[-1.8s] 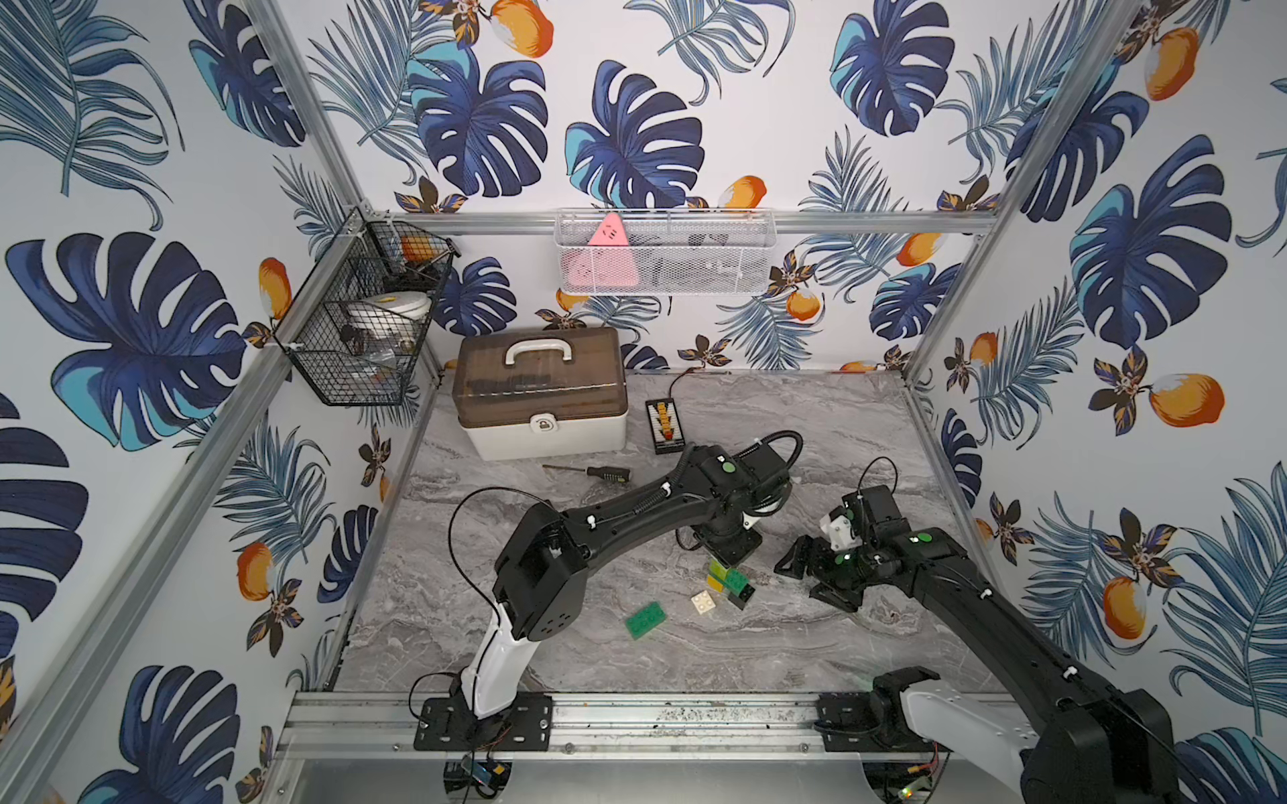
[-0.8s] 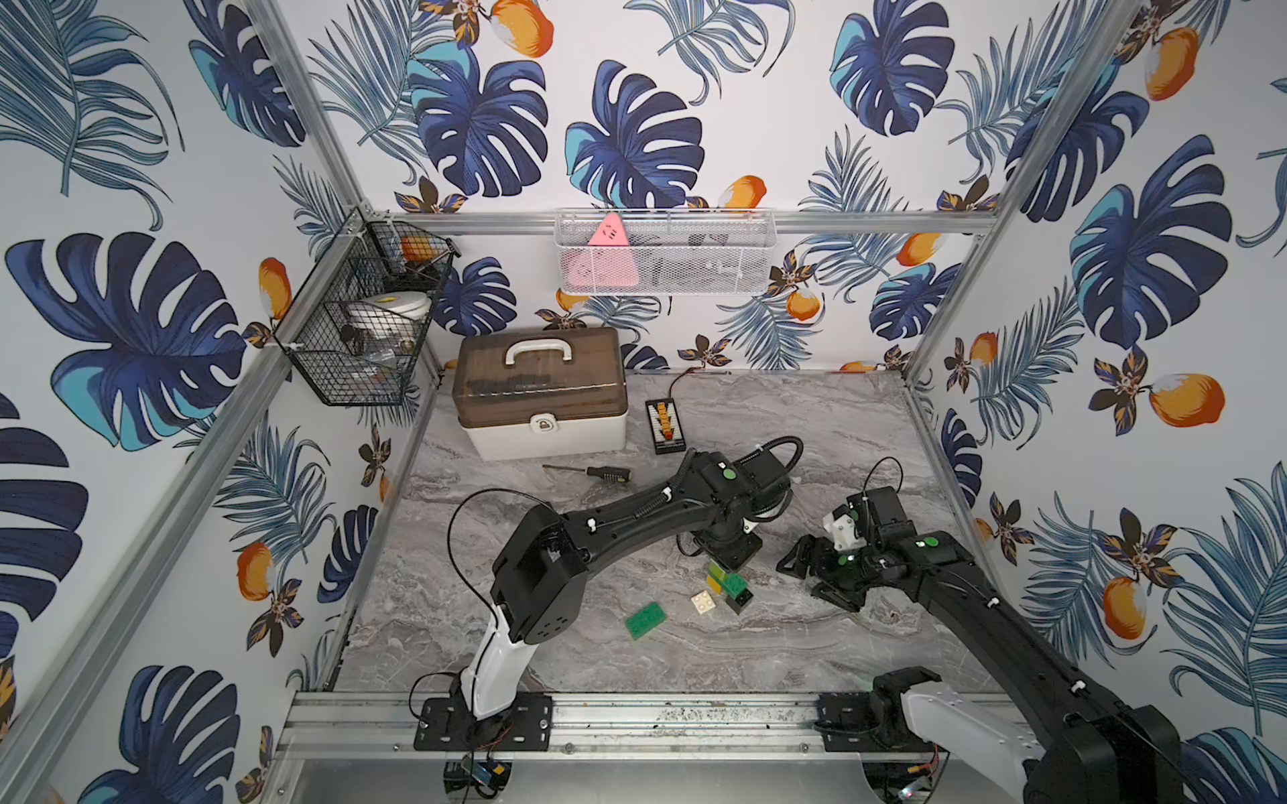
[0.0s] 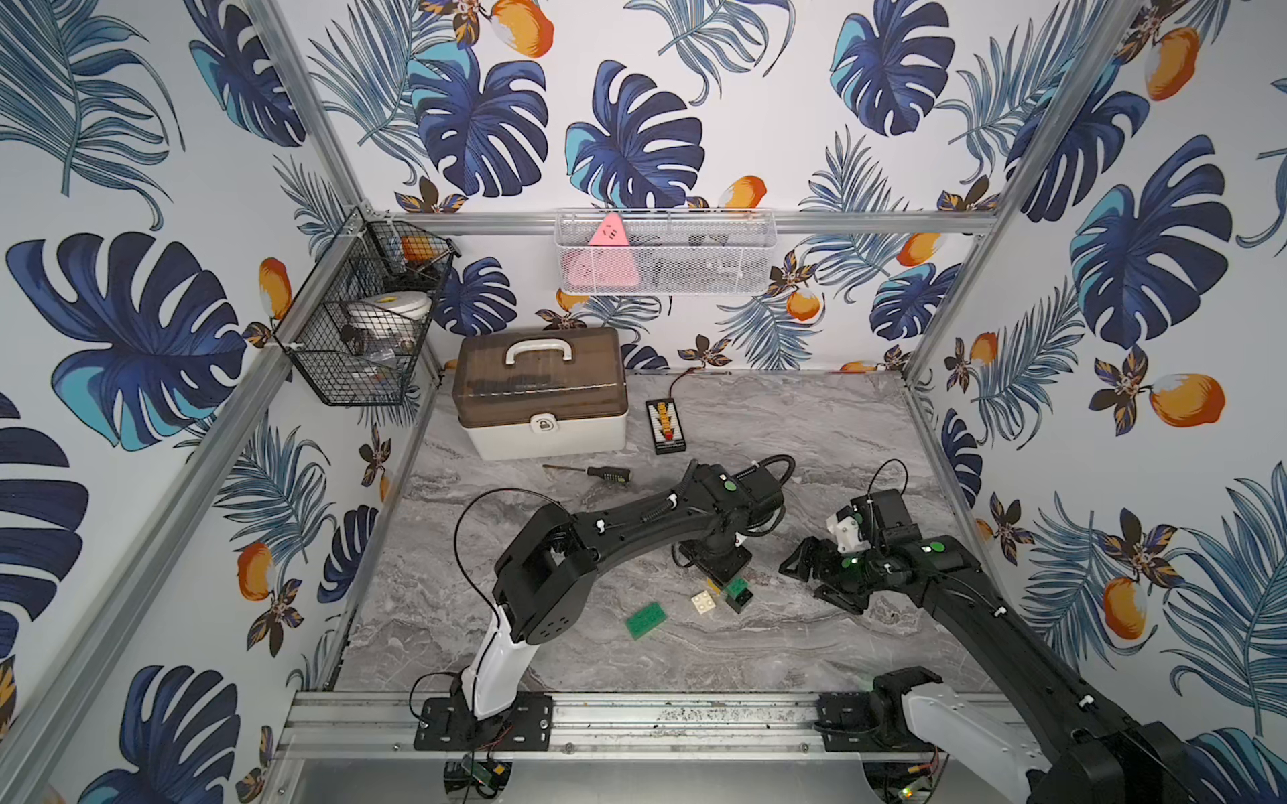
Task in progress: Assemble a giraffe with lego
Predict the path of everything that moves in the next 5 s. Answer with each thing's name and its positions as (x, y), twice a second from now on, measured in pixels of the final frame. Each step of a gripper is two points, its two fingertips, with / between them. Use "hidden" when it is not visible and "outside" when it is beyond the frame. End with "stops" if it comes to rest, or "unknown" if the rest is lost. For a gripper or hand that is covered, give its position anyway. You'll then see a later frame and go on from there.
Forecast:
robot's left gripper: (703, 565)/(725, 584) (695, 544)/(737, 576) (593, 587)/(648, 581) (608, 624)/(658, 602) (620, 628)/(667, 605) (630, 631)/(665, 615) (641, 603)/(675, 595) (669, 509)/(705, 520) (683, 498)/(715, 515) stops
robot's right gripper: (781, 569)/(815, 592) (784, 563)/(819, 586) (783, 532)/(823, 546) (770, 511)/(812, 514) (765, 515)/(807, 517) (765, 516)/(808, 518) (768, 514)/(811, 515) (774, 532)/(818, 538) (760, 579)/(803, 589) (743, 604)/(788, 612) (733, 595)/(776, 604)

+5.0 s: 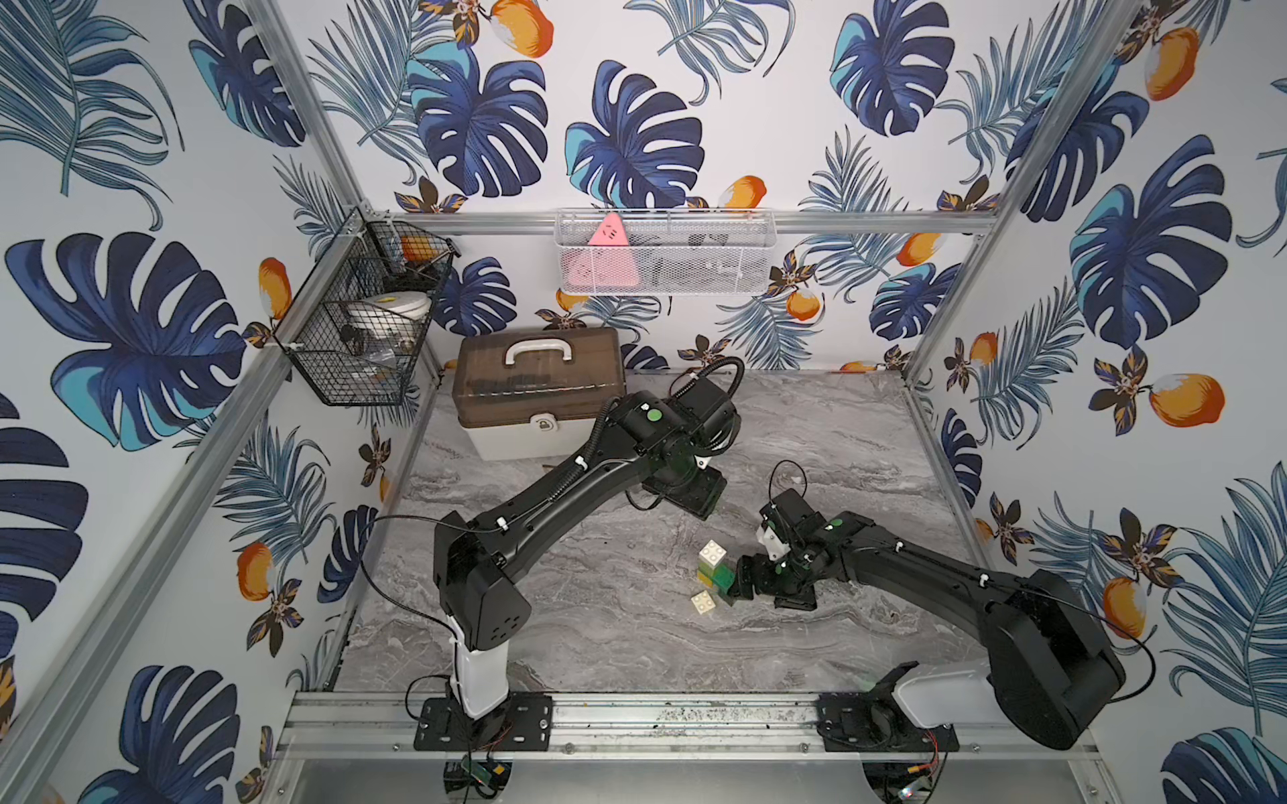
robot's left gripper: (677, 491)/(709, 508) (685, 507)/(717, 525) (692, 521)/(725, 539) (692, 531)/(727, 546) stops
robot's right gripper: (733, 595)/(776, 604) (744, 584)/(786, 596) (754, 572)/(797, 582) (762, 563)/(806, 575) (768, 563)/(811, 577) (770, 563)/(813, 578) (774, 565)/(816, 580) (776, 563)/(819, 578) (777, 563)/(820, 579) (779, 563)/(821, 578) (776, 553)/(817, 568)

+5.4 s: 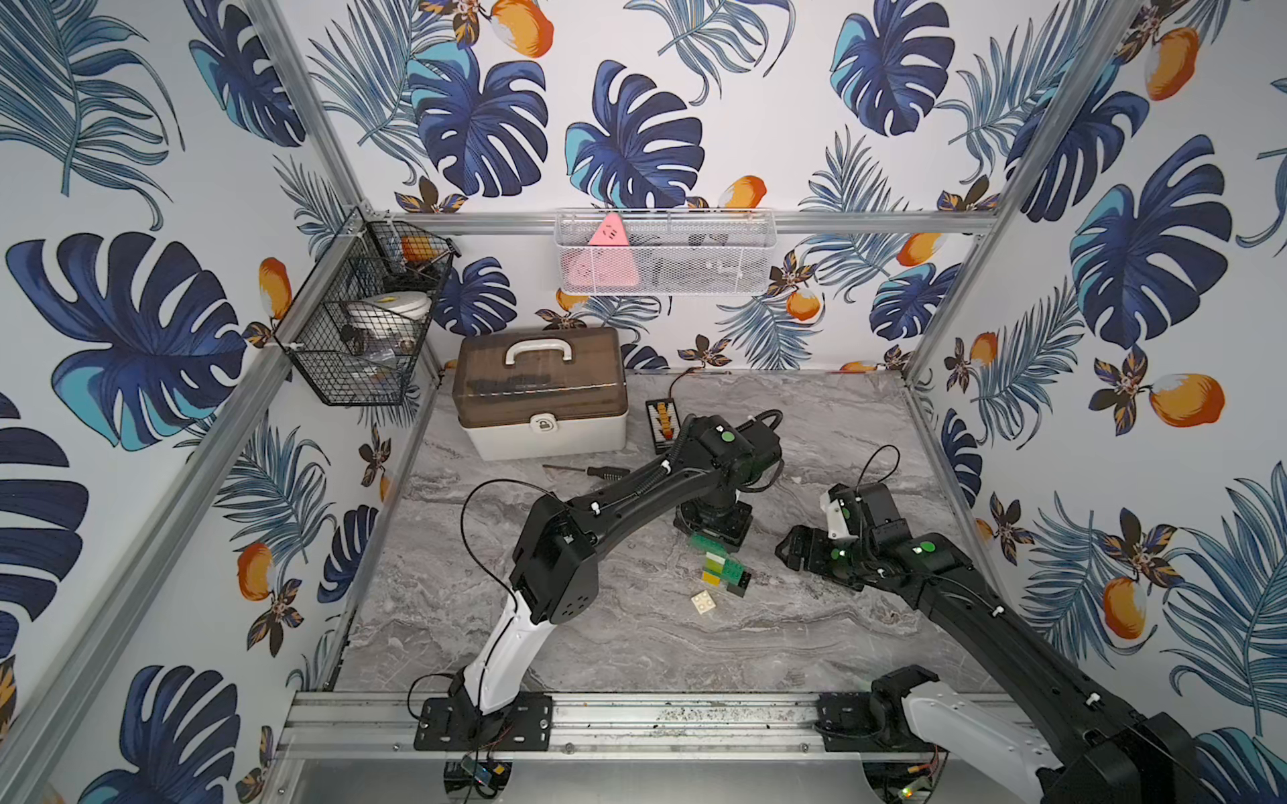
long green lego brick: (708, 541) (707, 542) (706, 543) (688, 536) (669, 530) (662, 524) (664, 523) (664, 520) (681, 499) (708, 483) (712, 472)
robot's left gripper: (693, 540)/(726, 554) (693, 540)/(726, 555) (690, 538)/(723, 554) (690, 537)/(725, 554) (693, 537)/(735, 556) (627, 520)/(669, 527) (649, 512)/(686, 518) (653, 516)/(668, 518) (658, 490)/(673, 488) (711, 468)/(718, 458) (718, 453)/(722, 441)
robot's right gripper: (777, 551)/(818, 565) (778, 548)/(819, 563) (779, 548)/(821, 563) (781, 548)/(822, 562) (782, 548)/(823, 563) (783, 542)/(826, 556) (786, 541)/(830, 555) (787, 542)/(832, 556) (769, 515)/(809, 526) (738, 497)/(750, 509) (710, 480)/(716, 491)

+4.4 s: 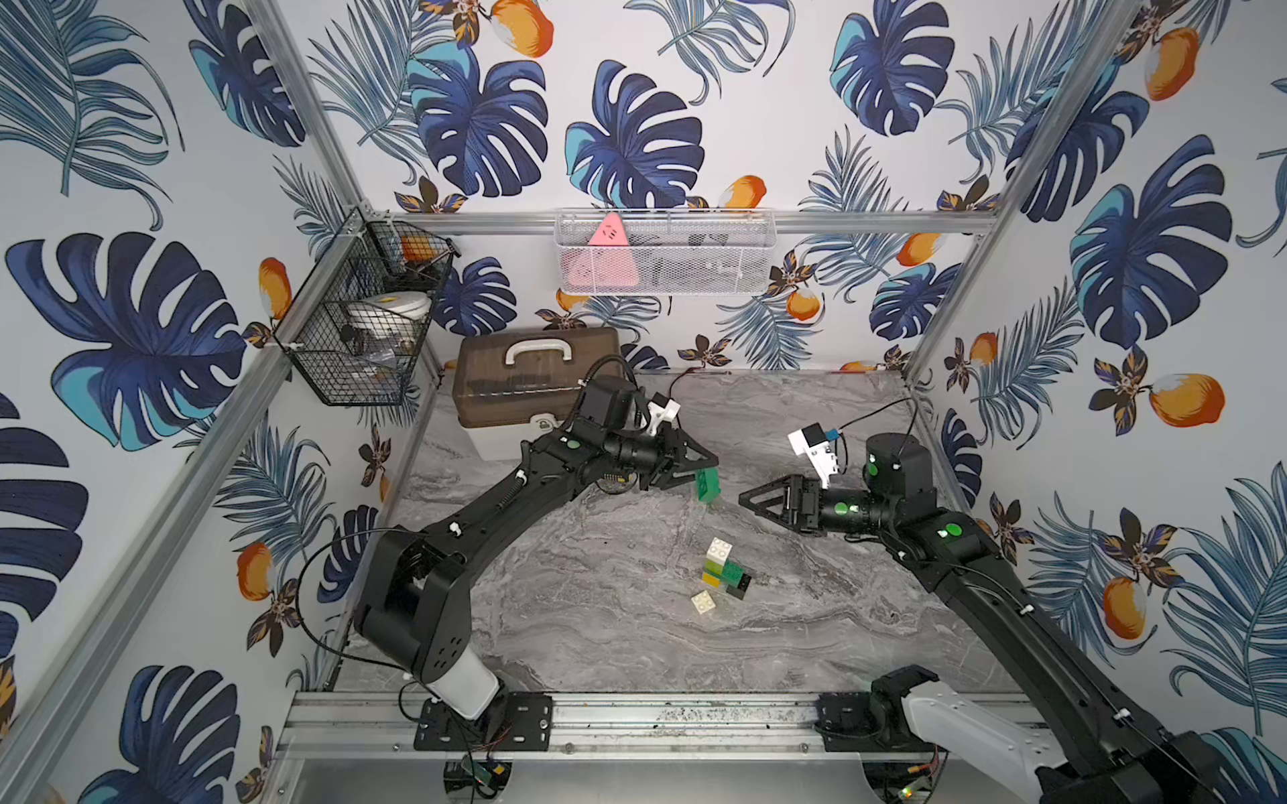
long green lego brick: (708, 484) (712, 473) (713, 467) (712, 470) (712, 469) (714, 467) (723, 499) (729, 527) (724, 523) (714, 515) (716, 517)
robot's left gripper: (707, 471)/(716, 462) (718, 452)/(722, 441) (717, 457)/(721, 446) (714, 461)/(718, 450) (714, 457)/(717, 447) (713, 464)/(720, 446) (697, 459)/(719, 434) (687, 493)/(711, 471) (696, 517)/(716, 494) (709, 520)/(722, 499) (712, 516)/(718, 506)
robot's right gripper: (741, 499)/(756, 508) (714, 480)/(721, 492) (693, 477)/(697, 486) (699, 476)/(699, 485) (701, 475)/(700, 482) (702, 472)/(702, 479) (718, 496)/(727, 495) (735, 554)/(747, 543) (727, 550)/(739, 537) (717, 536)/(729, 523) (717, 538)/(729, 524)

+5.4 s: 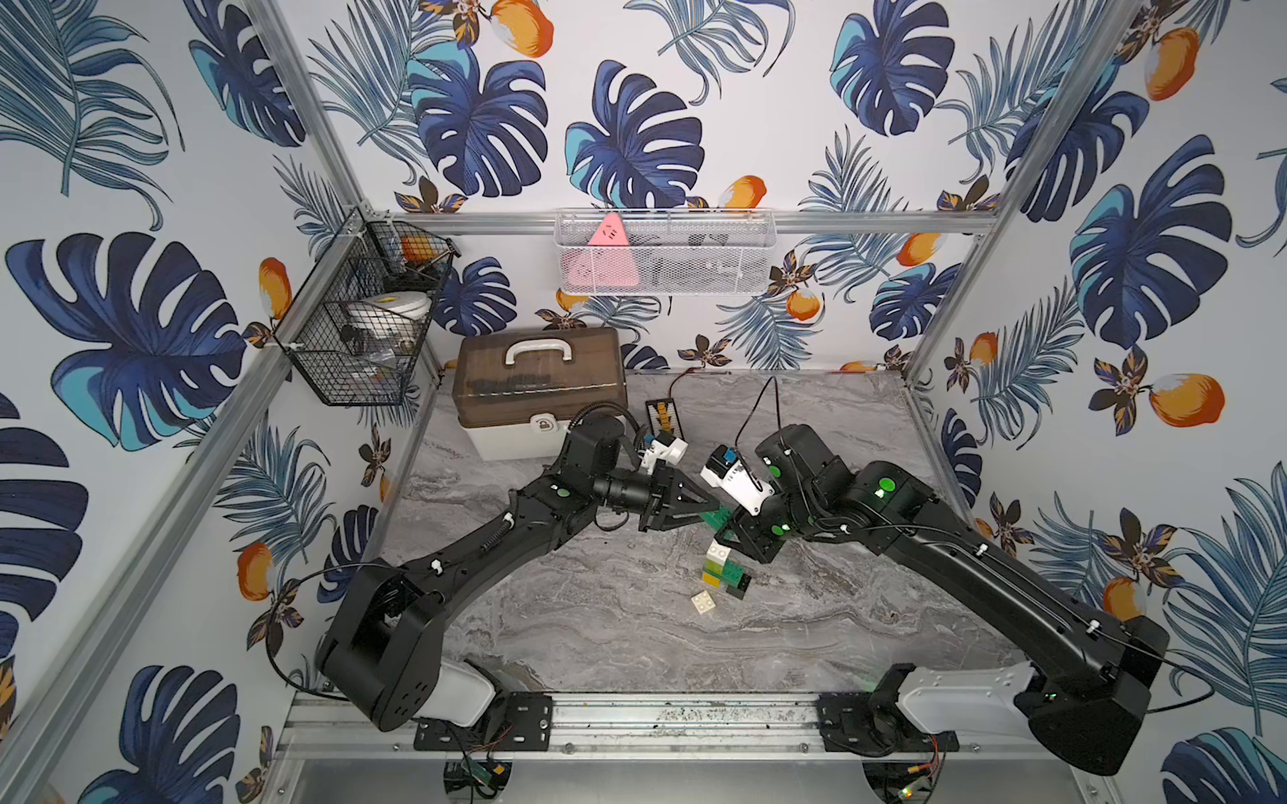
long green lego brick: (716, 517) (713, 522) (712, 529) (715, 538) stops
robot's left gripper: (713, 514)/(718, 506) (709, 522)/(713, 515) (705, 525)/(706, 518) (706, 539)/(708, 532) stops
robot's right gripper: (717, 538)/(729, 524) (727, 550)/(764, 529) (741, 541)/(776, 555) (737, 538)/(771, 557) (733, 535)/(767, 555) (727, 537)/(761, 556) (724, 535)/(757, 553) (723, 534)/(756, 553) (723, 535)/(756, 554) (719, 539)/(750, 557) (719, 545)/(748, 561)

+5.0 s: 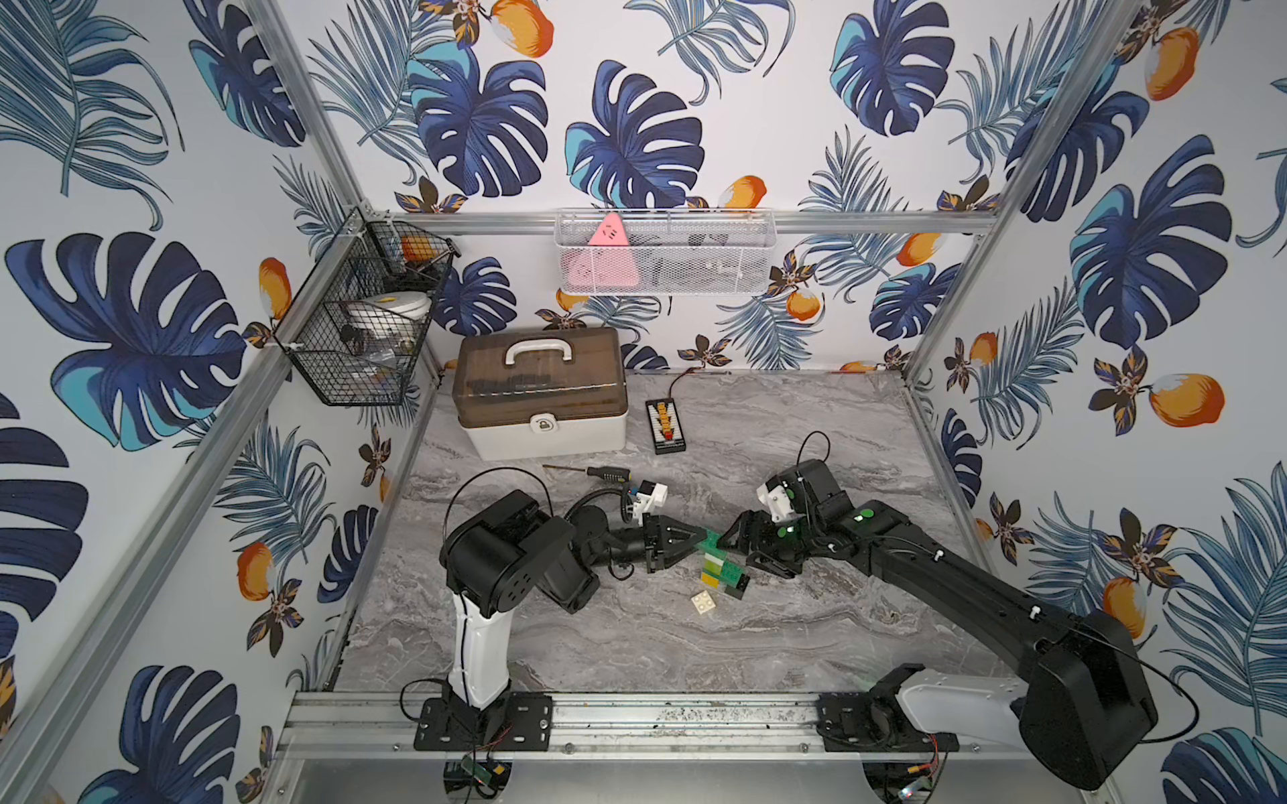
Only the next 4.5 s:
robot's left gripper: (703, 545)/(704, 539) (702, 545)/(703, 537) (688, 540)/(691, 526) (647, 523)/(671, 514) (650, 599)/(684, 604) (687, 601)/(720, 614) (682, 598)/(714, 614) (676, 605)/(707, 623) (696, 592)/(723, 612) (693, 609)/(713, 627)
robot's right gripper: (719, 545)/(748, 561) (720, 547)/(748, 562) (720, 546)/(748, 560) (722, 544)/(753, 559) (738, 523)/(775, 538) (769, 538)/(810, 555) (777, 536)/(817, 554) (774, 543)/(813, 562) (787, 543)/(830, 562) (789, 550)/(832, 570)

